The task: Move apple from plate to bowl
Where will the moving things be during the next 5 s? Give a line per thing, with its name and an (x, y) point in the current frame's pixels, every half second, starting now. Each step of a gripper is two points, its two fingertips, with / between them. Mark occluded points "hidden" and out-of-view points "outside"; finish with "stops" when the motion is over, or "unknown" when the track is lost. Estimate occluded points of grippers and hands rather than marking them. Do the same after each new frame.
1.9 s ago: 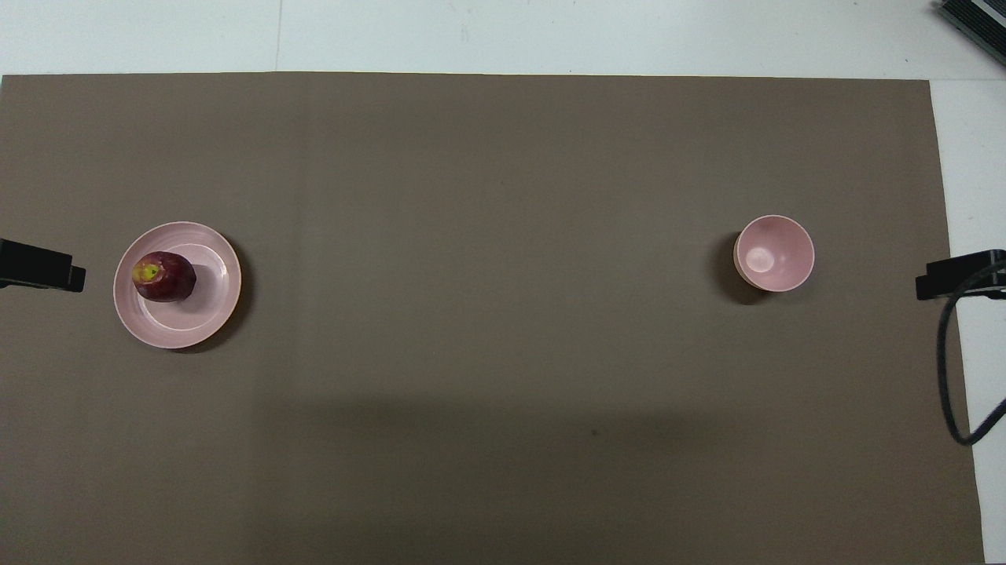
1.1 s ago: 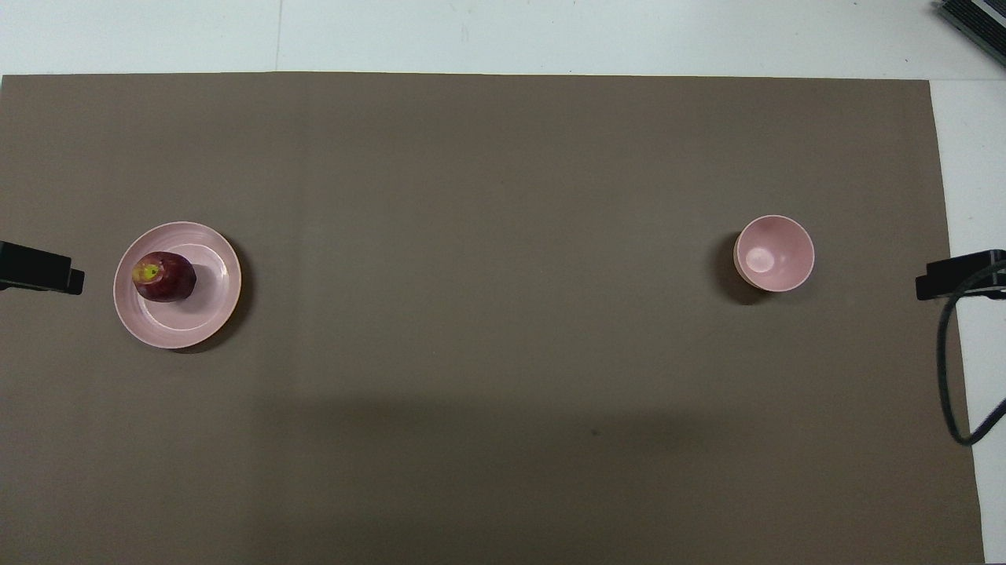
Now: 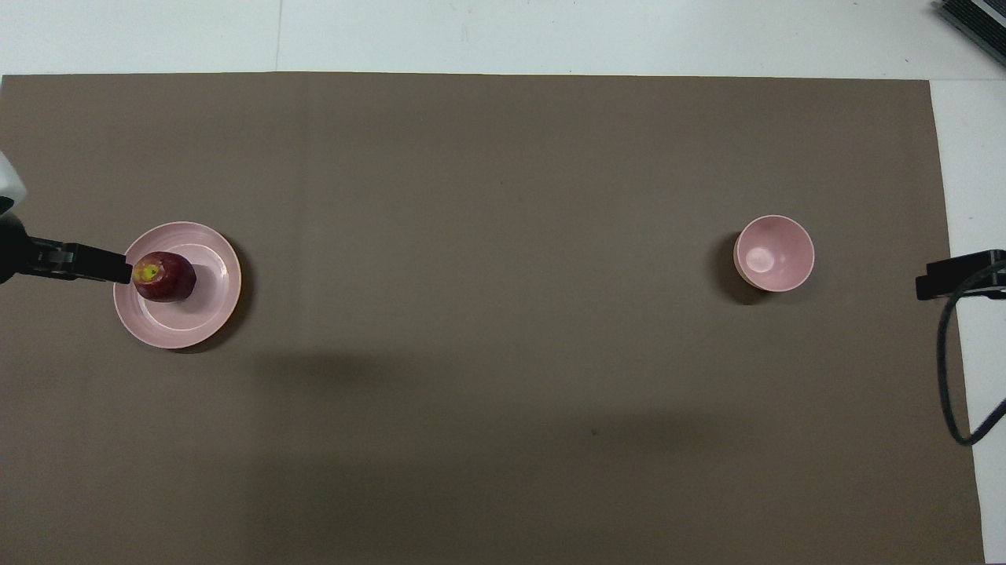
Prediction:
dark red apple: (163, 276) (163, 276) (163, 276) (163, 276) (163, 276) (150, 261) (118, 224) (120, 219) (148, 234) (176, 250) (214, 263)
robot's left gripper: (140, 272)/(66, 266) (161, 272)/(94, 265) (177, 273)/(118, 267) (184, 273)/(127, 268) (187, 280)/(144, 277) (168, 258)/(123, 253) (147, 227)/(97, 220) (138, 236)/(80, 225) (165, 260)/(105, 252) (213, 258)/(155, 266) (238, 243)/(189, 279)
robot's right gripper: outside/(937, 291) outside/(937, 291) outside/(937, 291) outside/(937, 291) outside/(937, 291) outside/(937, 291) outside/(937, 291) outside/(937, 291) outside/(940, 291) (957, 286)/(874, 297) (780, 273)/(725, 289)

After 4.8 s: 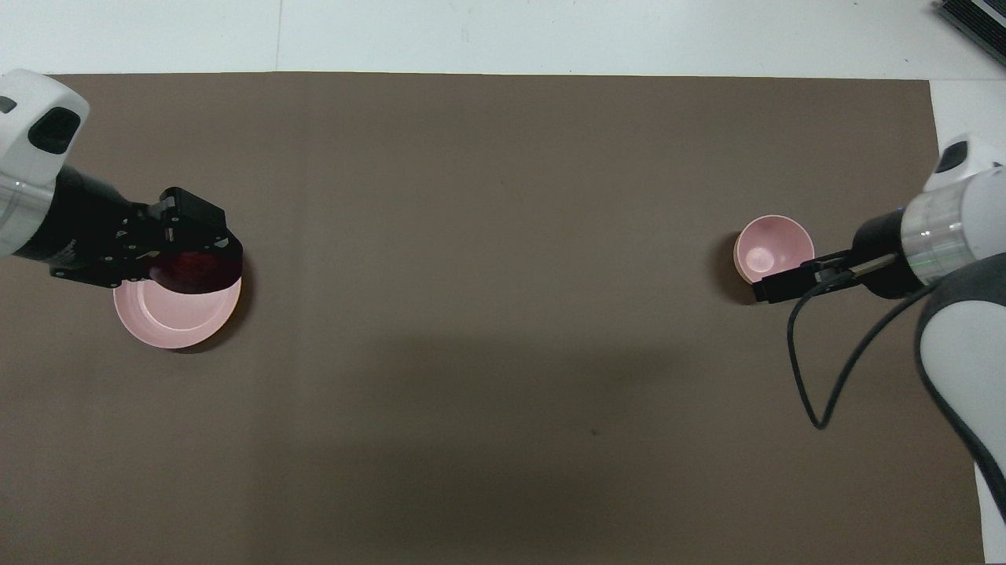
dark red apple: (195, 261) (257, 267) (320, 273) (372, 276) (394, 281) (410, 295) (470, 302) (501, 305) (503, 306) (512, 306) (615, 309)
robot's left gripper: (234, 248)/(182, 274) (262, 232)/(224, 286) (349, 245)/(321, 308) (403, 243)/(380, 313) (424, 248)/(407, 327) (443, 261)/(430, 339) (485, 259)/(478, 334) (526, 266)/(520, 340) (525, 264)/(519, 338) (524, 259)/(517, 346) (510, 248)/(502, 343)
robot's right gripper: (820, 274)/(758, 291) (721, 279)/(678, 288) (650, 257)/(630, 244) (575, 256)/(568, 227) (500, 269)/(487, 238) (493, 270)/(488, 233) (491, 271)/(489, 235) (491, 287)/(488, 256) (489, 296)/(485, 272) (490, 300)/(484, 277) (581, 301)/(574, 282)

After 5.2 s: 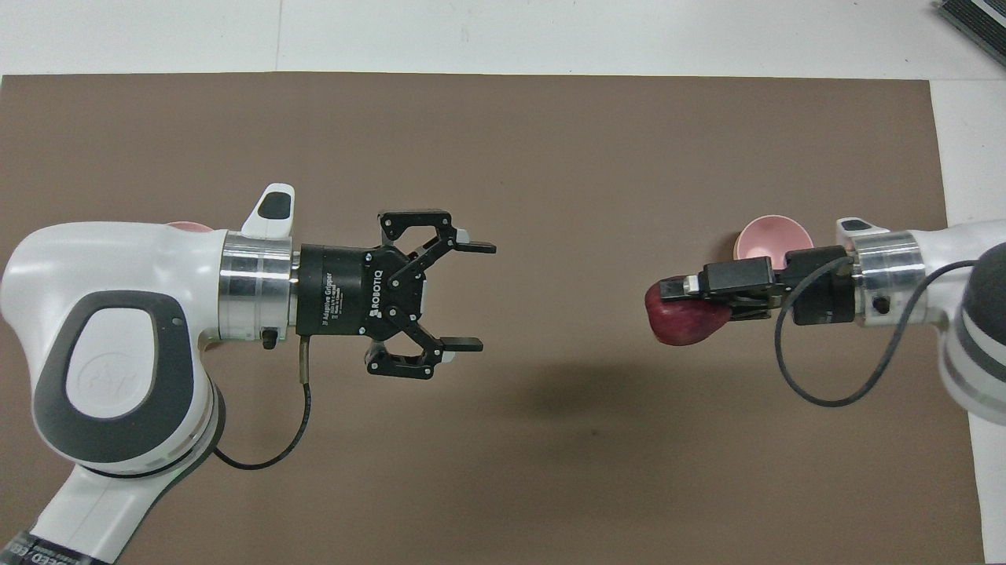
dark red apple: (687, 311) (765, 293) (767, 259) stops
robot's left gripper: (493, 250)/(482, 340) (448, 238)/(426, 316) (413, 250)/(374, 306) (368, 257)/(312, 283) (313, 260)/(243, 254) (283, 252)/(208, 236) (247, 262)/(163, 245) (187, 259)/(103, 253) (184, 261)/(99, 253) (194, 235)/(111, 227) (197, 234)/(116, 226)
robot's right gripper: (668, 307)/(660, 291) (774, 290)/(743, 285) (783, 234)/(738, 252) (795, 221)/(752, 241) (799, 232)/(757, 250) (793, 240)/(753, 258) (801, 234)/(749, 258) (832, 216)/(768, 241) (911, 237)/(828, 241) outside/(920, 273) (996, 282)/(902, 280)

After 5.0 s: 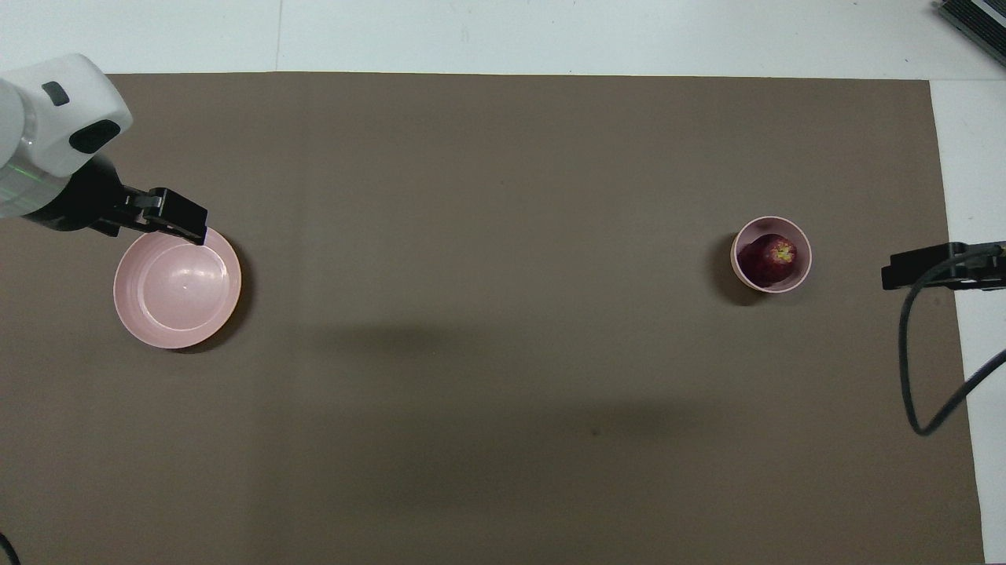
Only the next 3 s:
robot's left gripper: (197, 234)/(116, 226) (171, 250)/(83, 241) (192, 247)/(109, 239) (192, 247)/(109, 239) (192, 247)/(109, 239) (190, 246)/(107, 237) (165, 253)/(75, 242)
robot's right gripper: (995, 282)/(901, 280) (1004, 291)/(910, 287) (1004, 295)/(911, 296) stops

